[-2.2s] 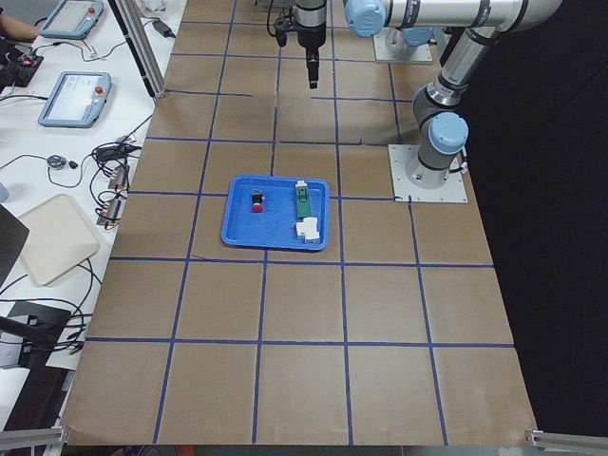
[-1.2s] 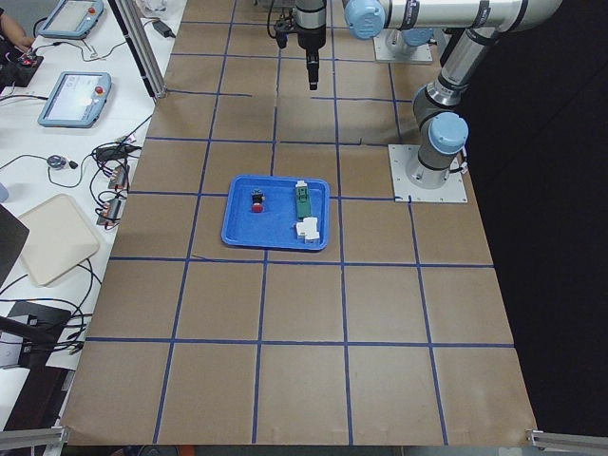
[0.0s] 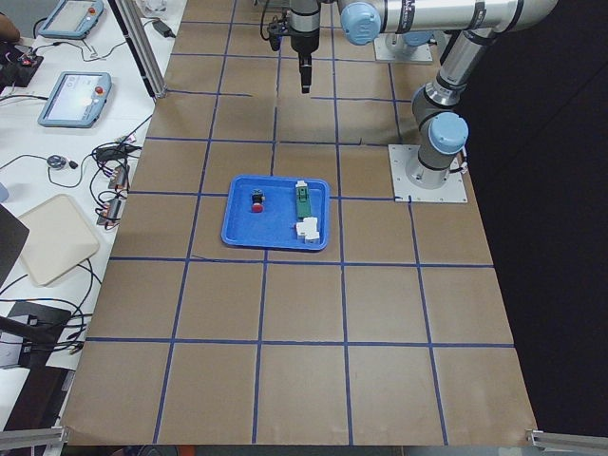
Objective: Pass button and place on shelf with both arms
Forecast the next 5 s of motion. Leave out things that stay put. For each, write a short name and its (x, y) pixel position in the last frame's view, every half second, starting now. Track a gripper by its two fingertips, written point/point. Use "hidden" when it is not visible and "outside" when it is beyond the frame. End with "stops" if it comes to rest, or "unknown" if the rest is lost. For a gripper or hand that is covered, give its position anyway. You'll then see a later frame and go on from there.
robot's left gripper: (306, 93)/(305, 75) (294, 121)/(285, 101) (287, 160)/(267, 143) (281, 187)/(256, 175) (268, 193)/(241, 186) (265, 196)/(239, 193) (268, 203)/(242, 201) (269, 201)/(244, 201) (270, 203)/(244, 203) (271, 208)/(246, 208) (272, 208)/(247, 209)

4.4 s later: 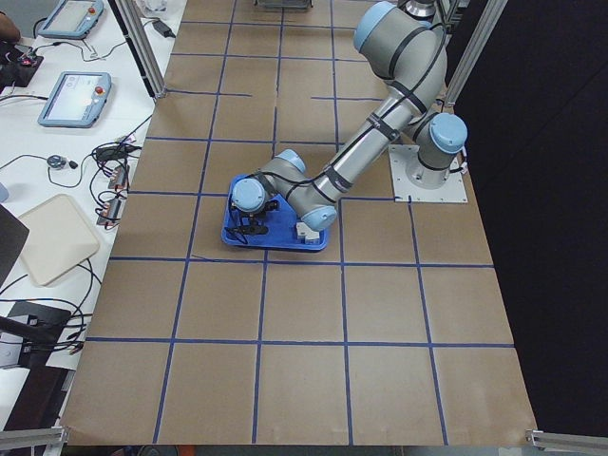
robot's left gripper: (271, 207)/(245, 208) (272, 208)/(247, 209) (268, 209)/(252, 209) (266, 208)/(255, 208) (264, 197)/(252, 197) (255, 150)/(243, 149) (262, 85)/(250, 85) (277, 46)/(266, 47) (287, 30)/(277, 31) (291, 22)/(280, 23) (293, 19)/(283, 19)

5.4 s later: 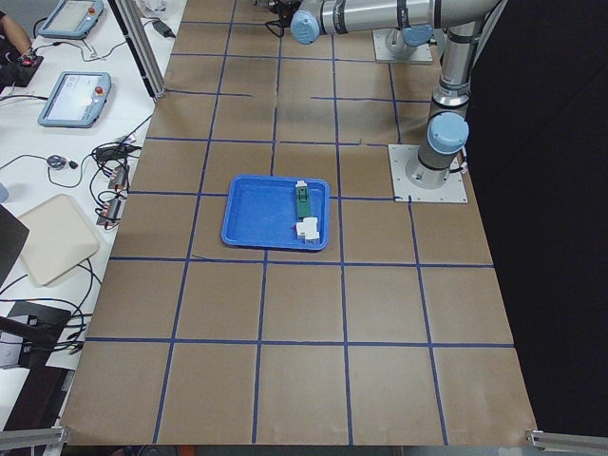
robot's left gripper: (295, 18)/(284, 19) (297, 16)/(286, 16) (297, 13)/(287, 14) (297, 13)/(287, 13) (297, 12)/(287, 13) (297, 10)/(286, 11) (299, 8)/(283, 10) (302, 6)/(278, 8) (291, 17)/(268, 16) (289, 58)/(266, 50) (299, 88)/(281, 75)
robot's right gripper: outside (297, 0)/outside (299, 2)/(276, 3) (296, 5)/(281, 5) (295, 4)/(282, 5) (295, 4)/(282, 5) (294, 5)/(282, 5) (293, 6)/(283, 6) (289, 2)/(279, 2) outside outside

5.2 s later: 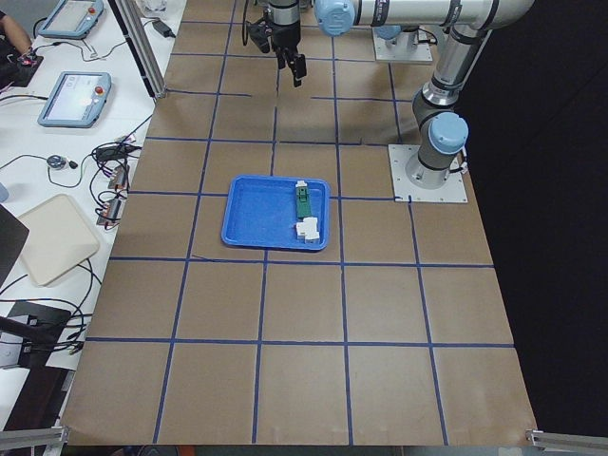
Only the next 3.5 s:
robot's left gripper: (298, 88)/(283, 72) (295, 84)/(290, 65) (296, 79)/(294, 60) (302, 79)/(299, 60) stops

